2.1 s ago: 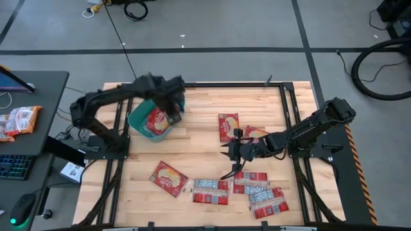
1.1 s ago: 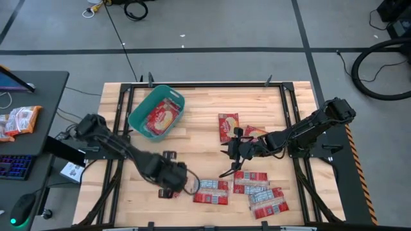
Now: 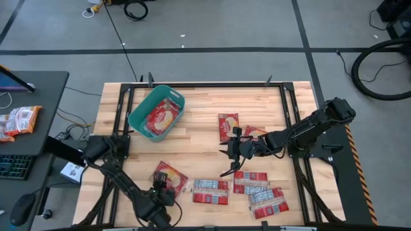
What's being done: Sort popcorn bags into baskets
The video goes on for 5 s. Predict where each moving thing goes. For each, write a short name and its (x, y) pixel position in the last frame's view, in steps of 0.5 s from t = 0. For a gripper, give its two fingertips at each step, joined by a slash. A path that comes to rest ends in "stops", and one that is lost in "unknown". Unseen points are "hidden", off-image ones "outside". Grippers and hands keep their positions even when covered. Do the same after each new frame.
red popcorn bag: (169, 179) (169, 179) (168, 178) (168, 174) (170, 166) (179, 138) (166, 120) (164, 117) stops
robot's left gripper: (163, 184)/(161, 191) (164, 185)/(162, 191) (164, 185)/(163, 188) (160, 182)/(160, 182) (165, 170)/(165, 170) (176, 145)/(176, 145) (166, 123)/(166, 123) (159, 117)/(159, 117) (158, 115)/(158, 115) (162, 114)/(163, 114) (166, 116)/(170, 120)

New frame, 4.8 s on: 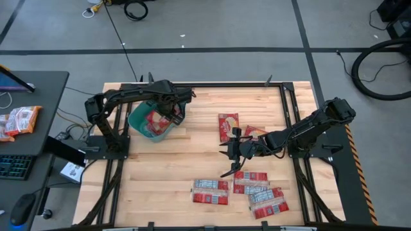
red and blue popcorn bag: (211, 192) (211, 192) (211, 192) (211, 192) (211, 192) (211, 192) (206, 176) (200, 156) (196, 144) stops
robot's left gripper: (164, 115)/(167, 117) (184, 126)/(186, 131) (202, 140)/(201, 147) (211, 136)/(210, 143) (201, 174)/(197, 179) (200, 186)/(196, 192) (193, 167)/(190, 173) (192, 152)/(192, 159) (195, 148)/(198, 158) (200, 144)/(204, 155) (196, 143)/(199, 154)
robot's right gripper: (219, 151)/(220, 146) (222, 152)/(223, 146) (231, 147)/(232, 142) (240, 145)/(241, 140) (235, 144)/(236, 139) (230, 135)/(232, 130) (229, 138)/(231, 133) (230, 139)/(231, 134) (228, 139)/(230, 134) (234, 141)/(235, 136) (234, 142)/(235, 137)

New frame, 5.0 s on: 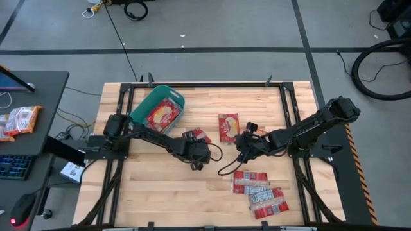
red and blue popcorn bag: (195, 142) (195, 142) (197, 143) (200, 144) (202, 147) (190, 129) (174, 116) (165, 113) (163, 112) (162, 113) (158, 113)
robot's left gripper: (196, 143)/(199, 154) (194, 146)/(195, 150) (196, 147)/(196, 147) (204, 148)/(204, 148) (206, 152)/(206, 152) (191, 133)/(191, 133) (176, 120)/(176, 120) (170, 112)/(170, 112) (169, 110)/(169, 110) (170, 115)/(170, 115) (166, 113)/(167, 113)
robot's right gripper: (234, 142)/(235, 137) (233, 142)/(235, 137) (233, 143)/(234, 138) (225, 154)/(225, 148) (229, 144)/(231, 139) (231, 145)/(232, 140) (229, 146)/(231, 141) (228, 147)/(230, 142) stops

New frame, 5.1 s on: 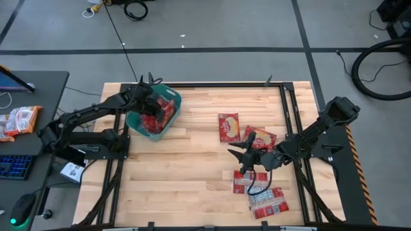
red popcorn bag: (229, 128) (229, 128) (229, 128) (229, 128) (228, 128) (222, 135) (211, 159) stops
robot's left gripper: (165, 112)/(165, 112) (159, 110)/(162, 112) (173, 113)/(174, 115) (182, 128)/(183, 131) (182, 134)/(183, 137) (187, 138)/(188, 141) (190, 148)/(191, 151) (194, 157)/(194, 162) (204, 161)/(201, 168) (207, 161)/(203, 166) (208, 159)/(203, 164)
robot's right gripper: (228, 149)/(229, 144) (228, 149)/(229, 144) (227, 147)/(229, 141) (228, 139)/(230, 134) (231, 137)/(234, 133) (220, 150)/(220, 145) (217, 165)/(216, 159) (224, 156)/(224, 150) (222, 156)/(222, 151) (221, 159)/(221, 154) (221, 159)/(221, 154)

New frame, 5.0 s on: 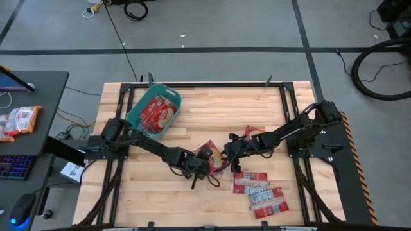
red popcorn bag: (211, 158) (212, 158) (208, 155) (194, 144) (172, 125) (161, 118) (159, 117) stops
red popcorn bag: (259, 139) (259, 139) (259, 139) (259, 139) (259, 139) (259, 139) (259, 139) (259, 139) (259, 139) (256, 139) (232, 146)
robot's left gripper: (208, 159)/(203, 165) (207, 161)/(204, 164) (201, 160)/(201, 161) (191, 147)/(191, 147) (167, 127)/(167, 127) (157, 117)/(158, 118) (161, 116)/(163, 119) (180, 121)/(184, 127) (199, 133)/(200, 140) (197, 139)/(199, 145) (199, 147)/(200, 153)
robot's right gripper: (221, 159)/(221, 154) (221, 159)/(221, 154) (222, 153)/(222, 148) (225, 147)/(225, 141) (222, 144)/(223, 139) (221, 145)/(222, 140) (221, 147)/(221, 141) (221, 148)/(222, 143) (233, 143)/(234, 138) (252, 138)/(255, 133) (225, 154)/(226, 150)

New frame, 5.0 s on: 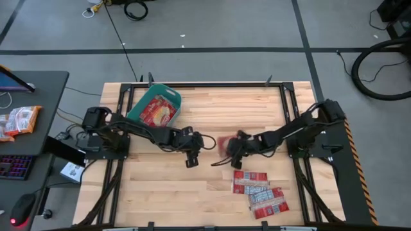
red popcorn bag: (232, 146) (221, 152) (221, 152) (220, 152) (219, 152) (214, 150) (189, 139) (171, 122) (161, 116) stops
robot's left gripper: (199, 146)/(200, 152) (205, 155)/(204, 162) (208, 160)/(205, 165) (209, 159)/(206, 163) (209, 159)/(207, 162) (204, 157)/(204, 157) (186, 137)/(186, 137) (171, 116)/(171, 116) (163, 98)/(163, 98) (158, 104)/(158, 104) (148, 118)/(148, 119)
robot's right gripper: (227, 153)/(228, 148) (227, 156)/(227, 151) (231, 155)/(233, 150) (226, 156)/(227, 151) (224, 157)/(225, 152) (228, 154)/(229, 149) (232, 146)/(234, 141) stops

